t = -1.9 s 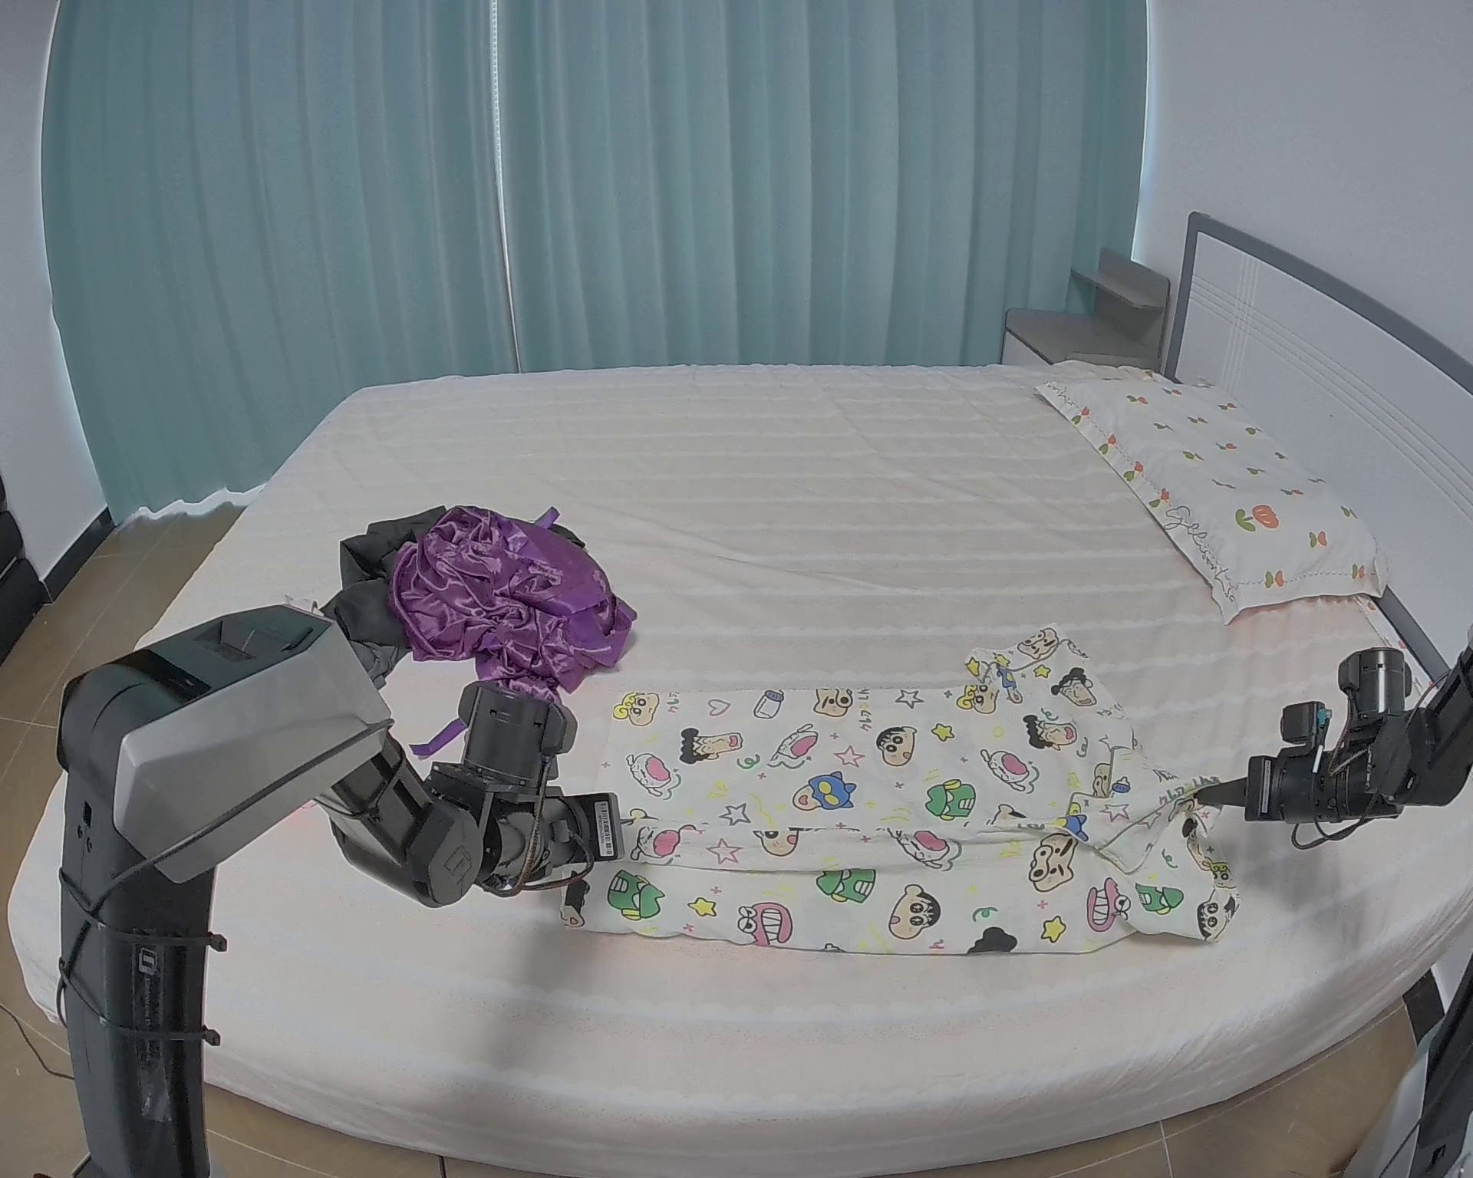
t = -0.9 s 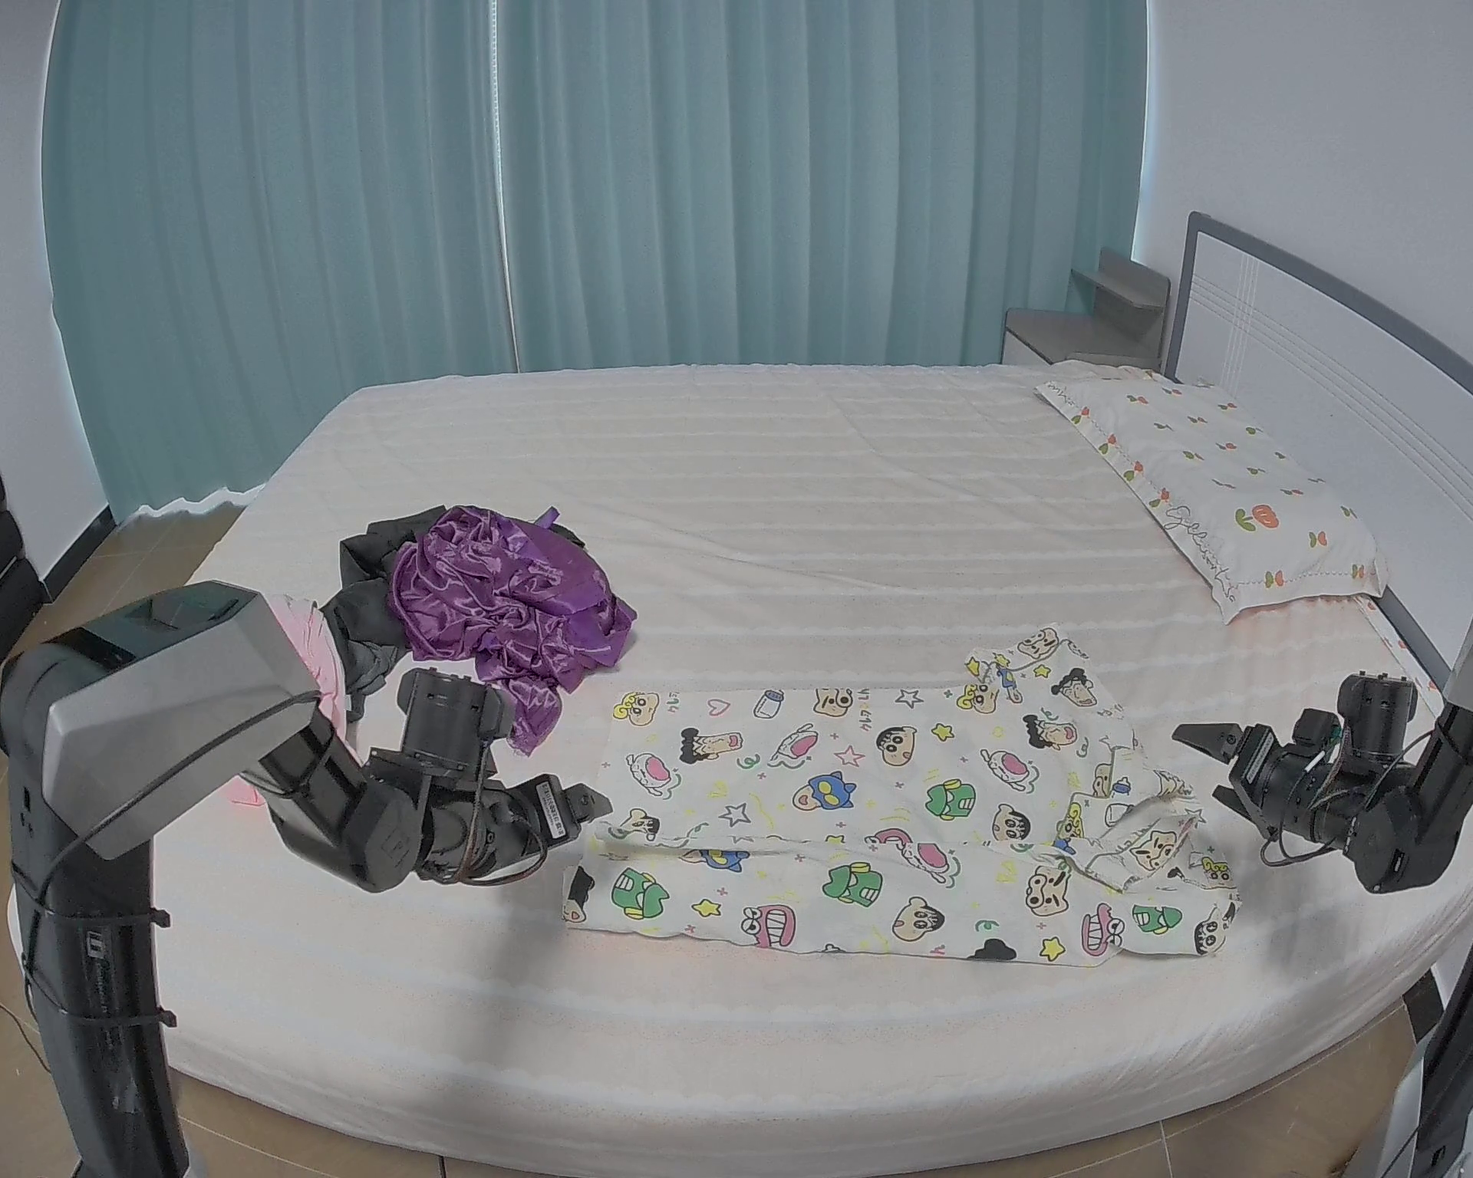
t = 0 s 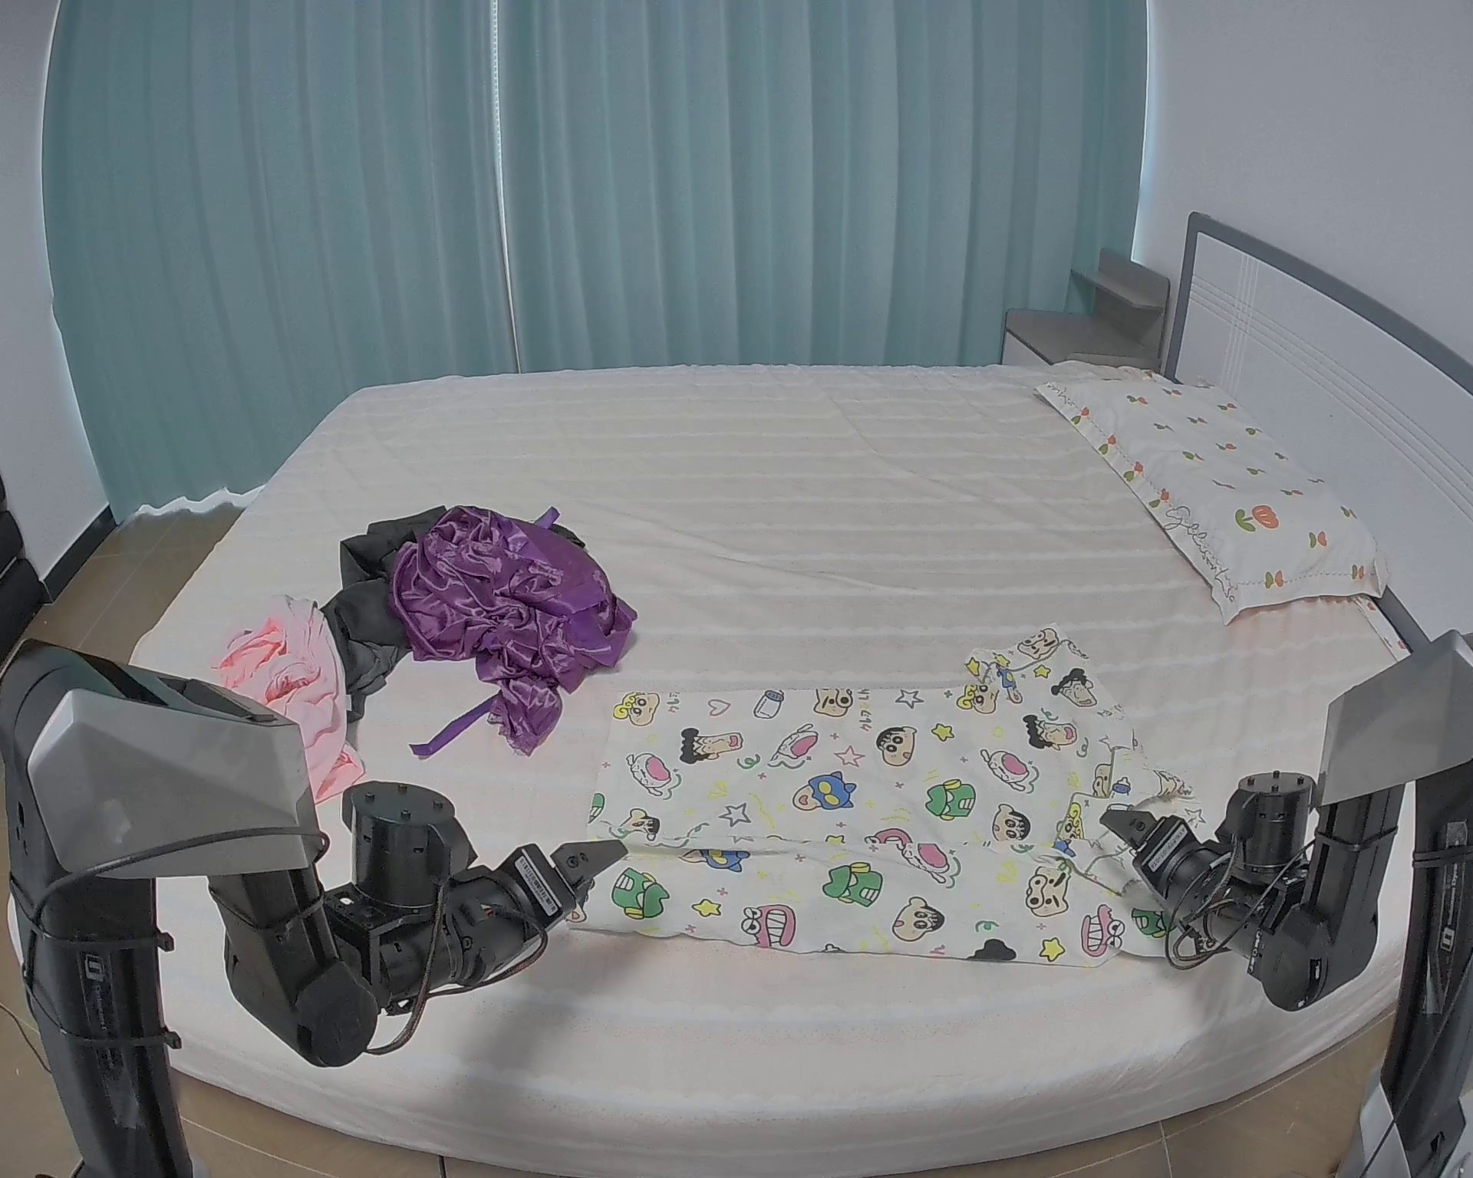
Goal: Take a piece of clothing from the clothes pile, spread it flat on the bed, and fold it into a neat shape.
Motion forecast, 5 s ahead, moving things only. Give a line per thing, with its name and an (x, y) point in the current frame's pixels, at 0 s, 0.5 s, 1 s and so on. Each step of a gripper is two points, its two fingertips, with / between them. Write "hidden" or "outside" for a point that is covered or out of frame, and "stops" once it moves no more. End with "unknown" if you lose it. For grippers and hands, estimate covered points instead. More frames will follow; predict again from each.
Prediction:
robot's left gripper: (548, 914)/(620, 855) (548, 920)/(626, 869) (548, 928)/(626, 879) stops
robot's right gripper: (1107, 821)/(1156, 883) (1100, 847)/(1156, 901) (1129, 848)/(1139, 860) (1139, 859)/(1141, 862) (1141, 869)/(1144, 872) (1130, 908)/(1134, 910) (1098, 889)/(1168, 933) (1161, 838)/(1206, 890) (1161, 861)/(1204, 888) stops

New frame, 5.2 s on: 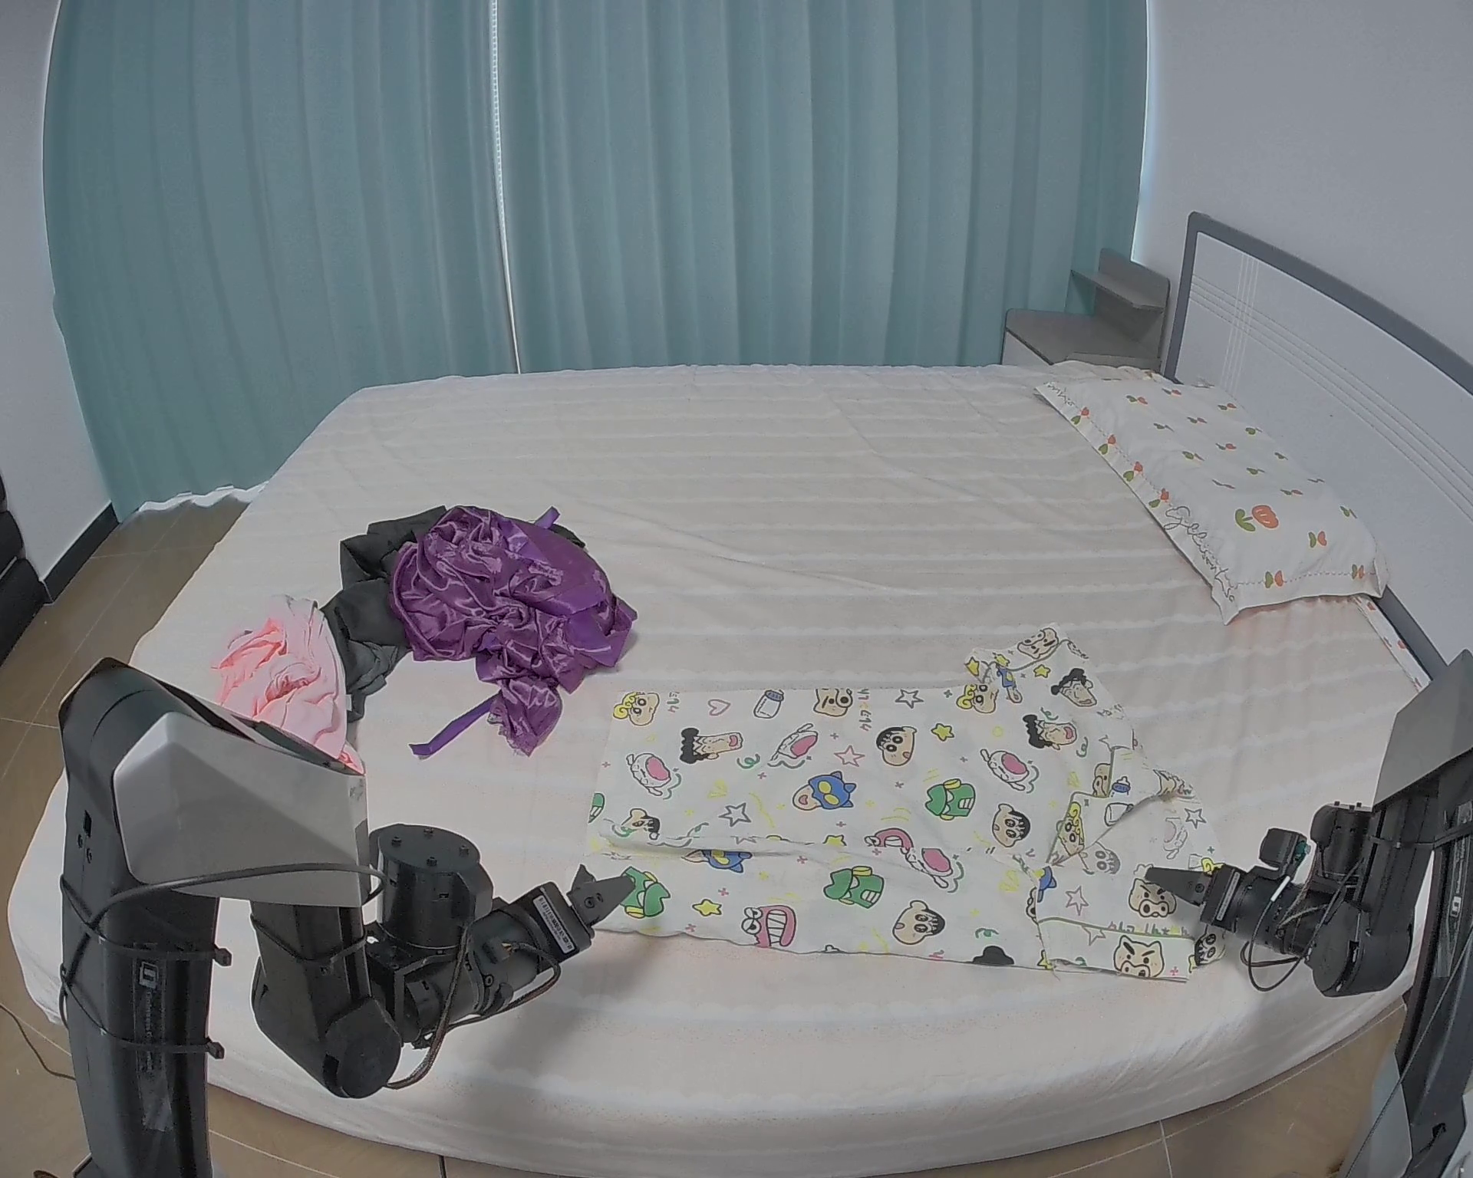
robot's left gripper: (546, 930)/(625, 883) (546, 930)/(625, 884) (546, 930)/(625, 884) (545, 930)/(625, 884) (546, 902)/(623, 854) (561, 891)/(650, 884) (564, 886)/(645, 904) (567, 880)/(648, 895) (578, 886)/(645, 898) (597, 900)/(601, 901) (583, 938)/(587, 939)
robot's right gripper: (1150, 877)/(1193, 894) (1164, 893)/(1166, 894) (1178, 850)/(1180, 851) (1177, 811)/(1179, 812) (1152, 791)/(1196, 808) (1181, 800)/(1219, 839) (1179, 823)/(1213, 867) stops

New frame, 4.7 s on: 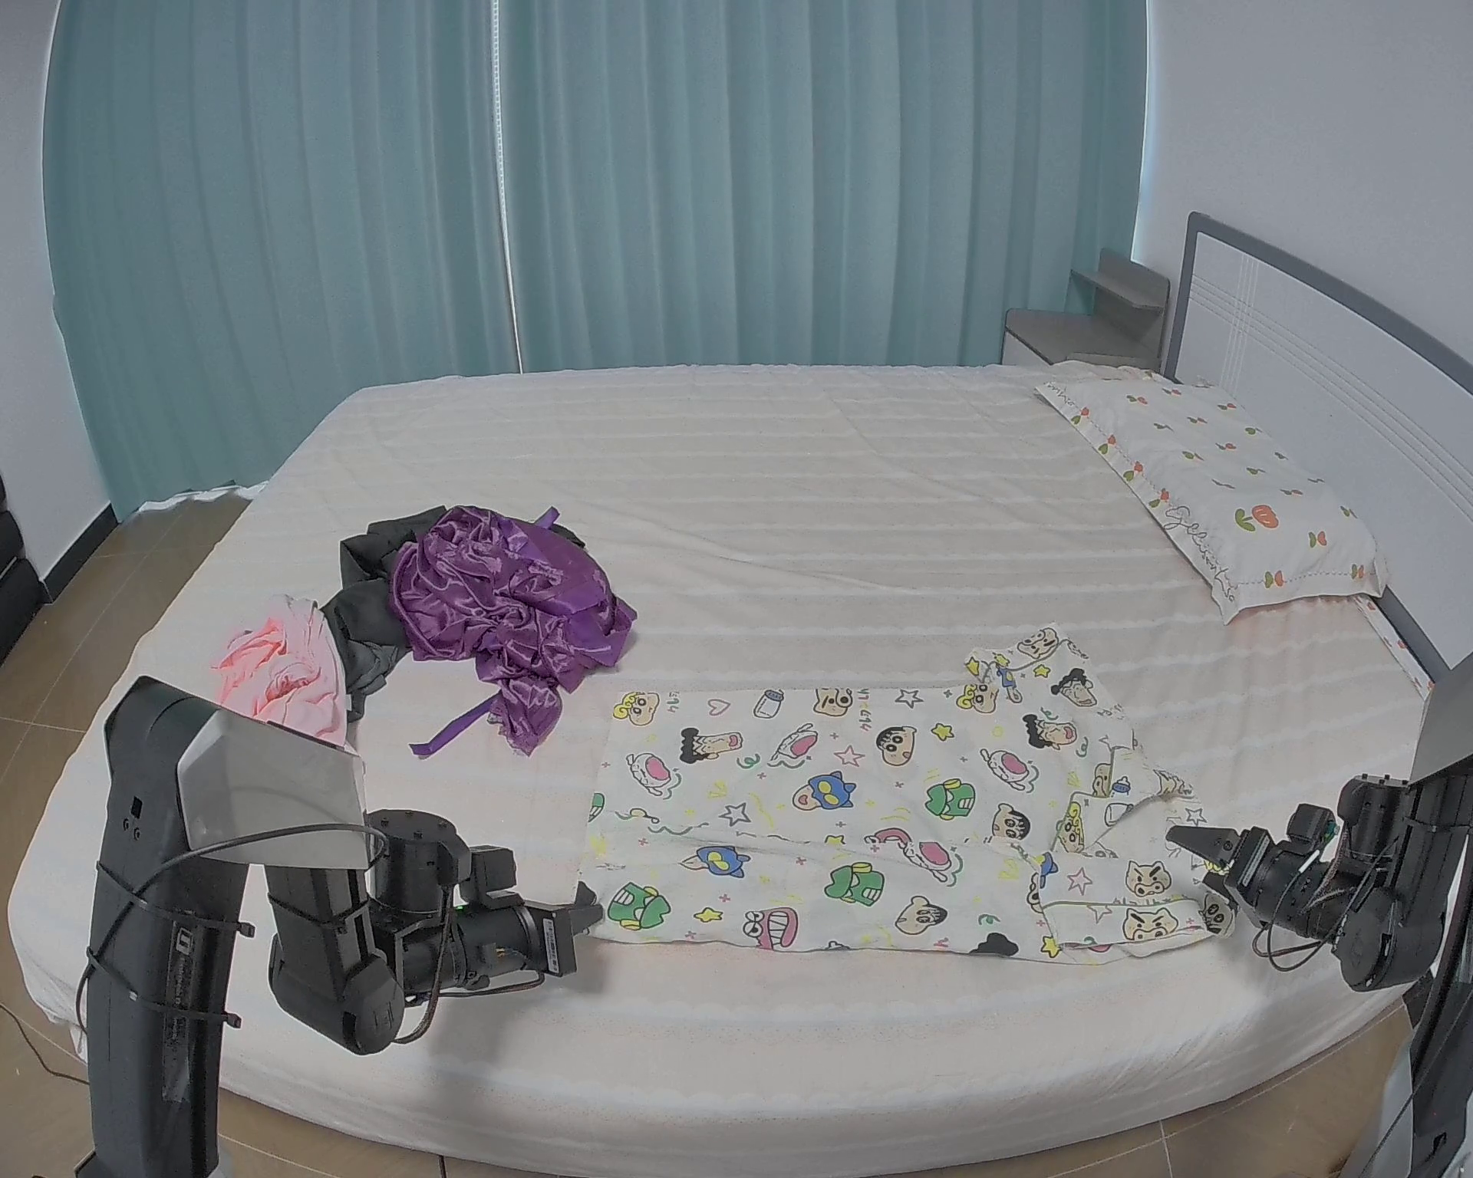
robot's left gripper: (591, 912)/(596, 912) (579, 951)/(583, 952) (555, 949)/(604, 961) (547, 875)/(630, 872) (563, 828)/(649, 839) (588, 852)/(631, 859) (593, 845)/(597, 845) stops
robot's right gripper: (1173, 833)/(1208, 877) (1175, 830)/(1210, 874) (1175, 831)/(1210, 875) (1176, 830)/(1211, 874) (1173, 834)/(1208, 877) (1170, 841)/(1206, 883) (1170, 848)/(1213, 879) (1137, 825)/(1185, 851) (1116, 836)/(1150, 853) (1142, 807)/(1144, 808) (1146, 786)/(1149, 787)

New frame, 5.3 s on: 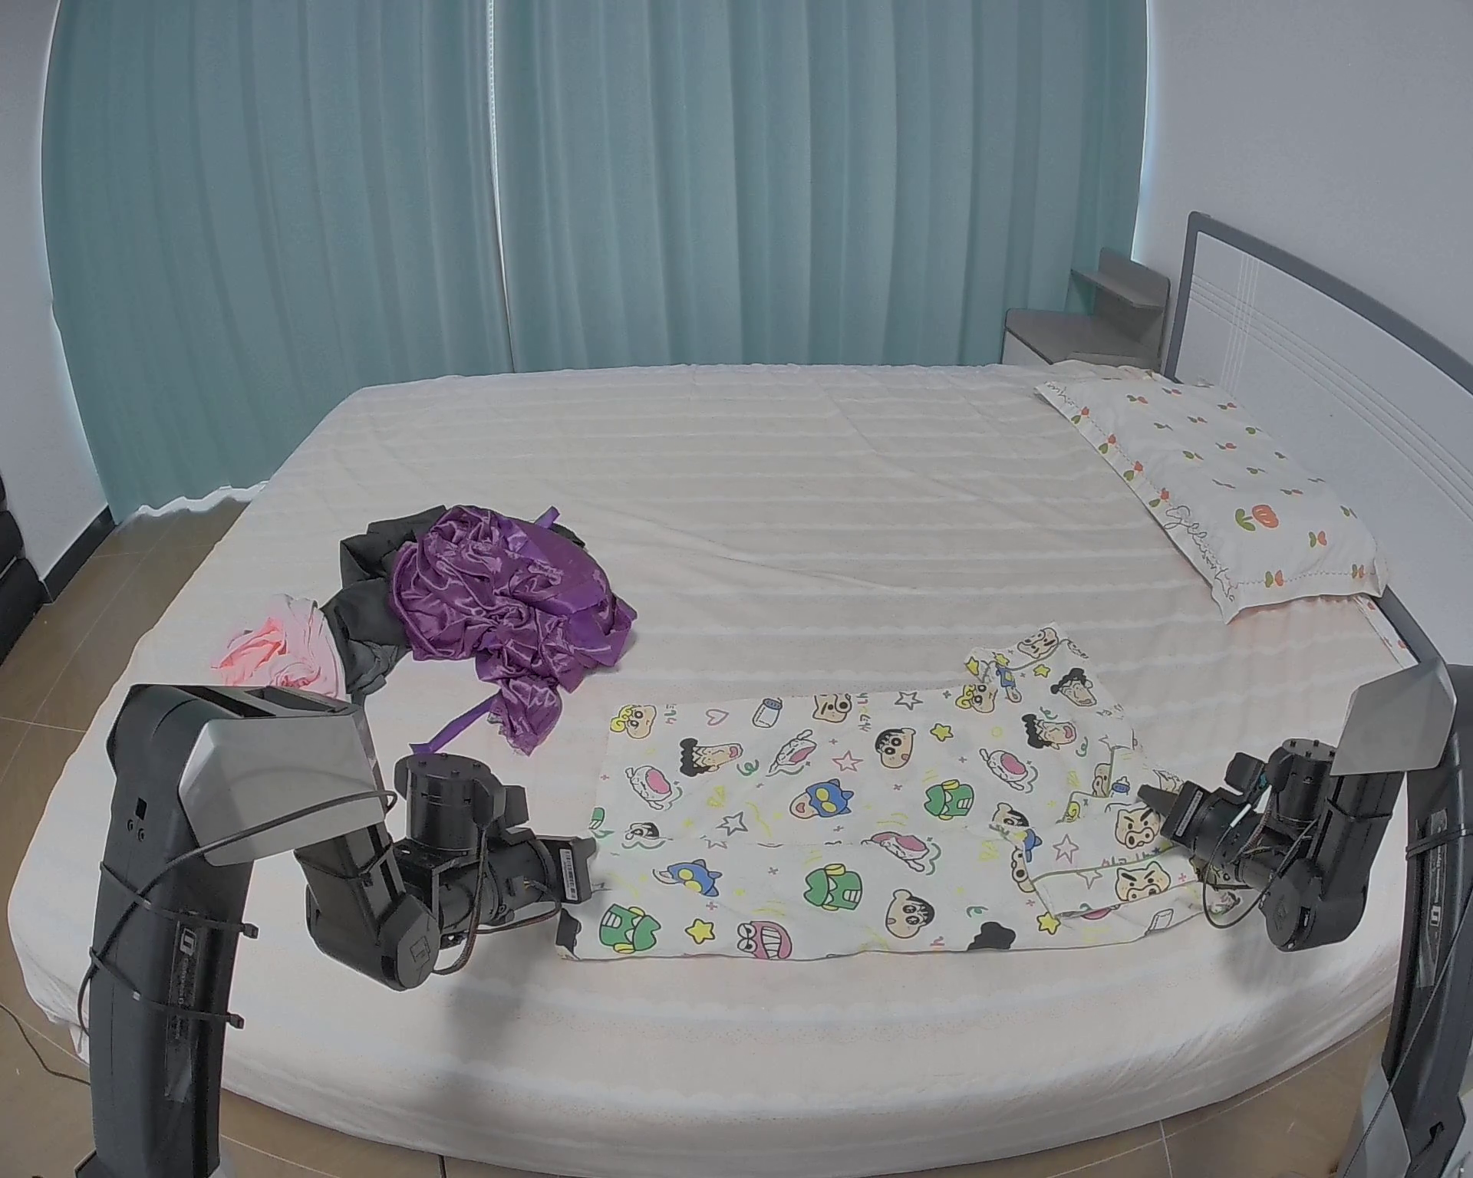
white cartoon-print garment: (905, 814) (906, 816) (900, 811) (884, 796) (869, 781) (833, 791) (831, 820) stops
robot's left gripper: (575, 842)/(592, 843) (511, 811)/(599, 805) (516, 911)/(608, 885) (536, 900)/(627, 858) (551, 910)/(643, 870) (548, 895)/(633, 846) (553, 976)/(637, 923) (532, 1003)/(627, 963) (523, 958)/(612, 916) (548, 916)/(558, 911) (545, 897)/(549, 895)
robot's right gripper: (1143, 790)/(1148, 792) (1157, 750)/(1202, 784) (1168, 816)/(1206, 872) (1170, 829)/(1206, 889) (1168, 831)/(1205, 891) (1167, 833)/(1204, 893) (1159, 841)/(1197, 901) (1156, 848)/(1195, 906) (1146, 862)/(1187, 919) (1134, 877)/(1180, 931) (1109, 910)/(1167, 963)

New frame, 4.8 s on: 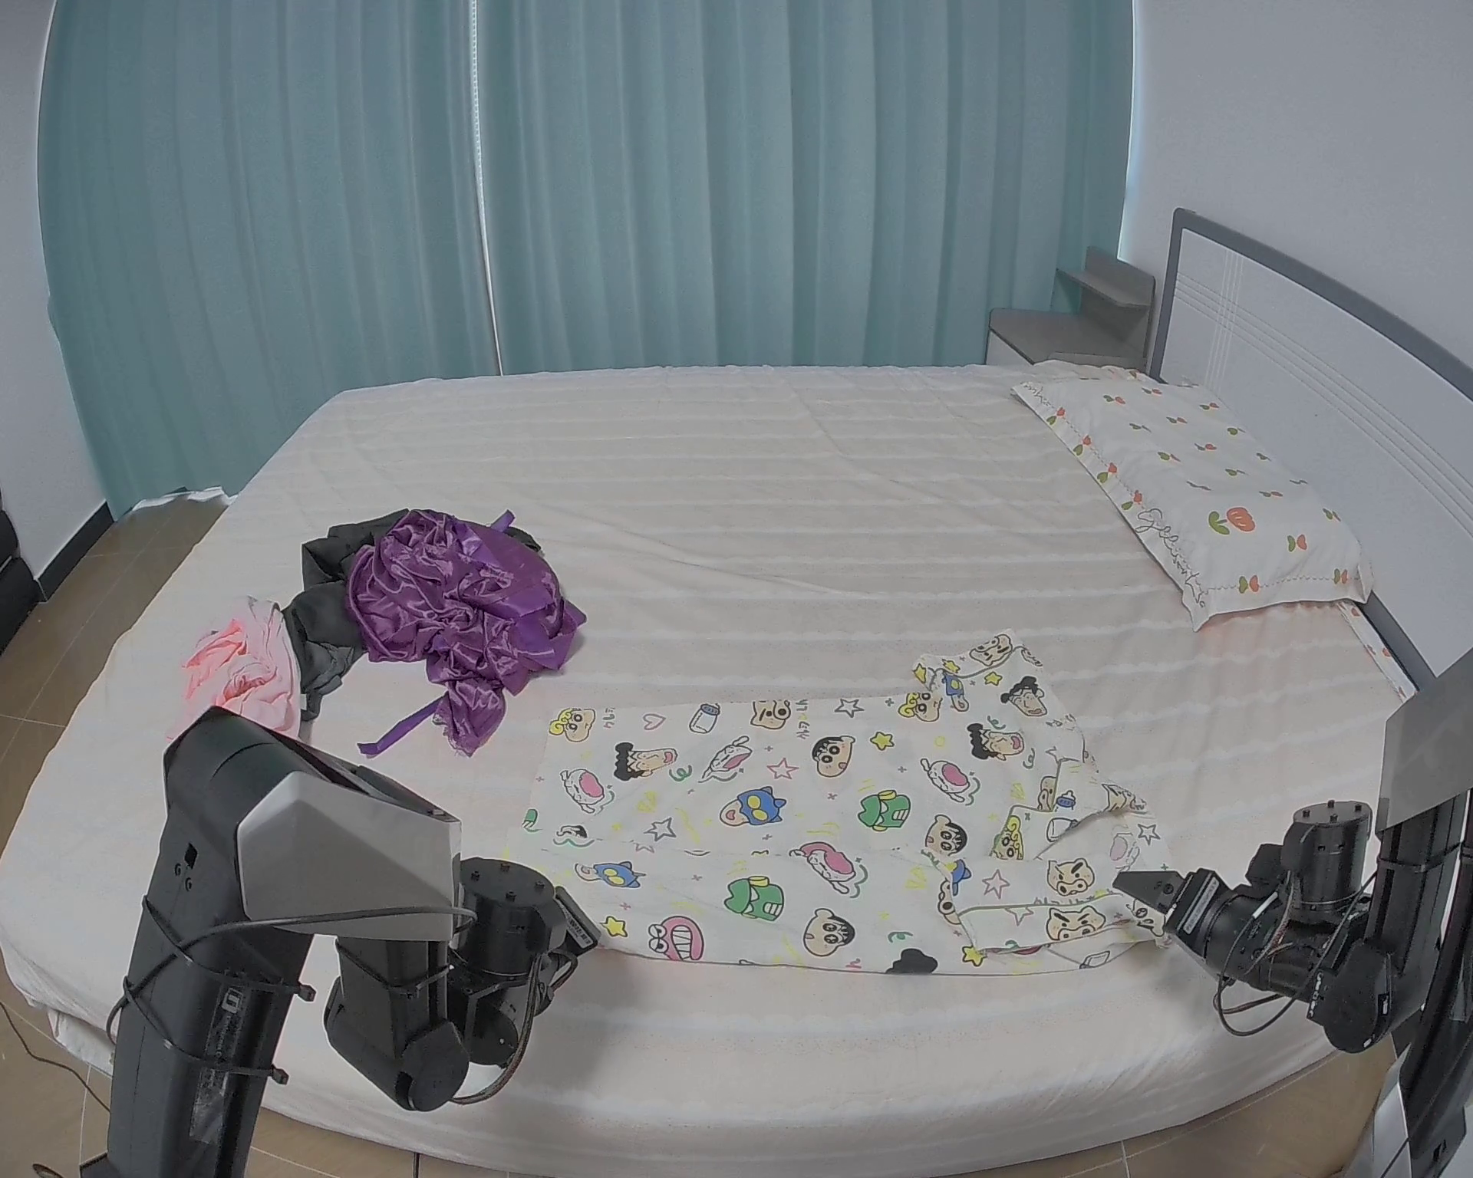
white cartoon-print garment: (831, 824) (831, 824) (830, 824) (829, 824) (829, 825) (829, 833) (826, 861) (824, 881) (824, 883) (824, 889) (827, 917)
robot's left gripper: (546, 900)/(550, 897) (544, 901)/(548, 899) (544, 903)/(548, 901) (543, 900)/(547, 898) (542, 907)/(546, 905) (521, 936)/(526, 935) (507, 973)/(512, 971) (494, 1003)/(511, 999) (439, 983)/(539, 950) (407, 887)/(499, 839) (417, 876)/(505, 824)
robot's right gripper: (1117, 885)/(1172, 935) (1099, 924)/(1158, 982) (1074, 901)/(1134, 960) (1063, 894)/(1121, 948) (1094, 913)/(1098, 917) (1114, 922)/(1118, 925) (1127, 943)/(1131, 947) (1123, 963)/(1131, 969) (1104, 916)/(1171, 969) (1164, 870)/(1229, 927) (1157, 733)/(1213, 801)

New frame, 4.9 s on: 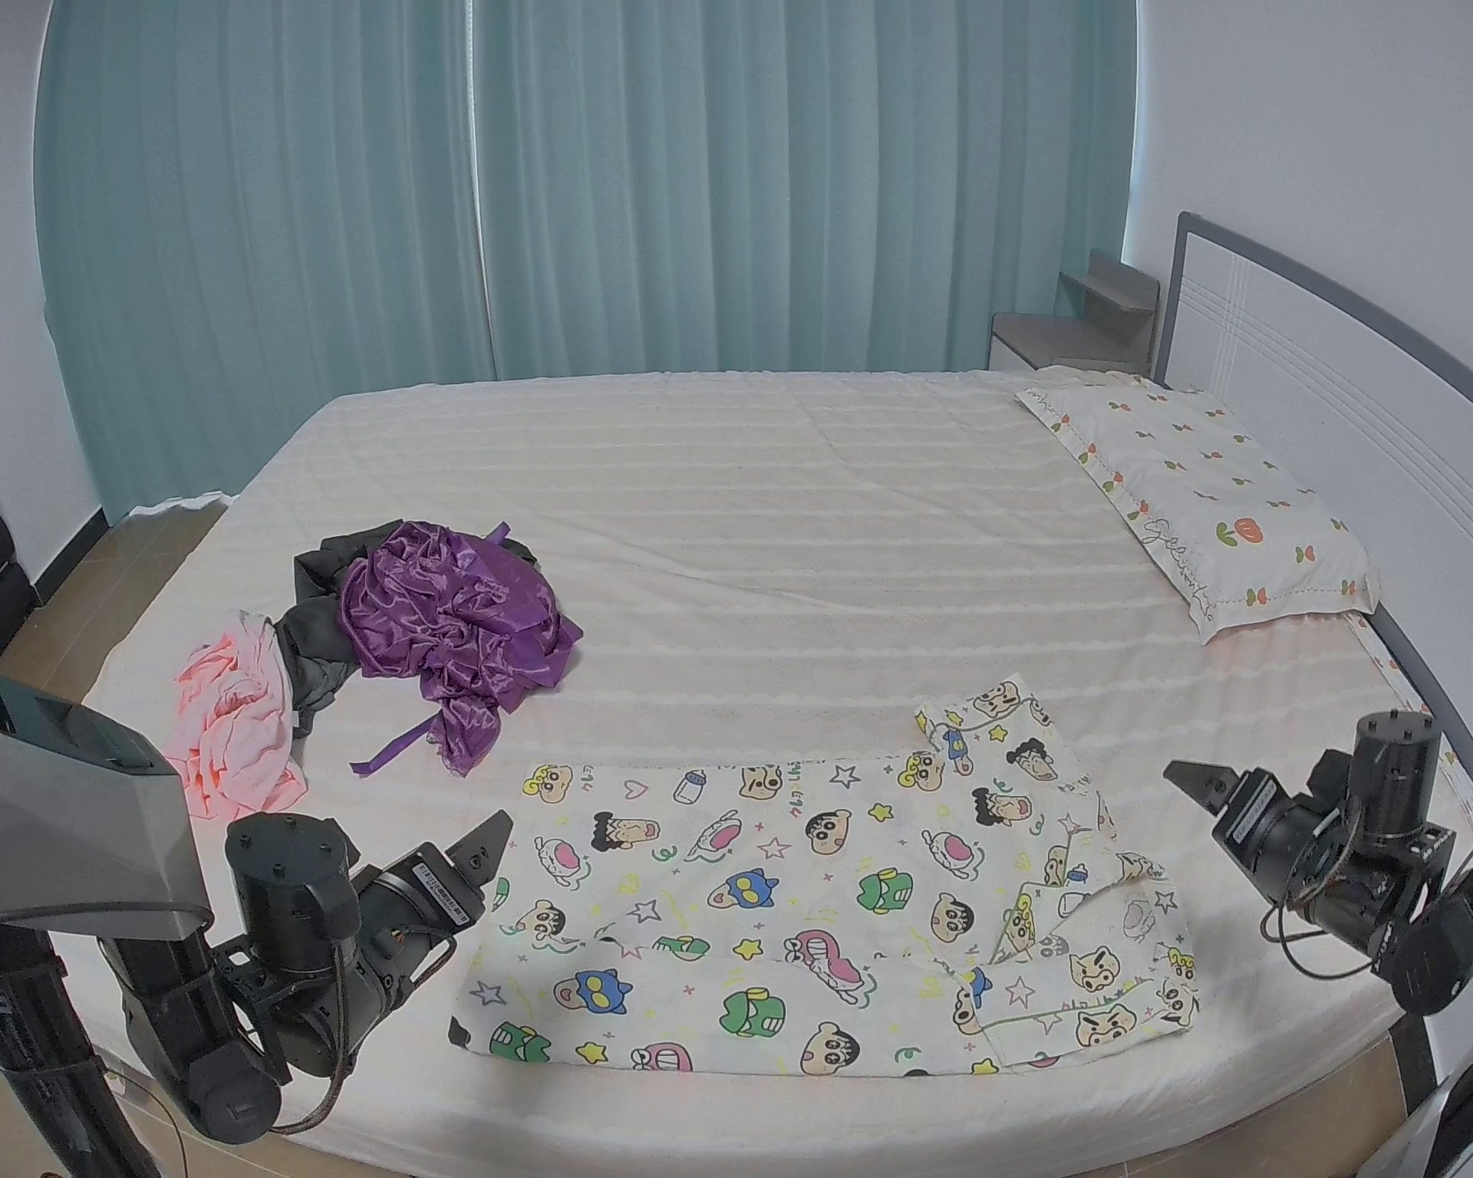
white cartoon-print garment: (826, 909) (831, 949) (833, 973) stops
robot's left gripper: (413, 874)/(501, 821) (449, 851)/(539, 802) (504, 798)/(585, 777) (510, 819)/(585, 801) (525, 833)/(590, 821) (554, 827)/(557, 826) (552, 817)/(555, 816) (552, 820)/(555, 819) (552, 819)/(555, 819) (541, 804)/(545, 804) (547, 767)/(551, 766)
robot's right gripper: (1169, 756)/(1225, 823) (1137, 749)/(1188, 816) (1132, 782)/(1182, 847) (1111, 804)/(1160, 862) (1103, 820)/(1154, 876) (1083, 730)/(1139, 784) (1056, 722)/(1114, 767) (1028, 759)/(1089, 795) (1053, 782)/(1055, 784) (1058, 766)/(1060, 767) (1080, 745)/(1082, 746)

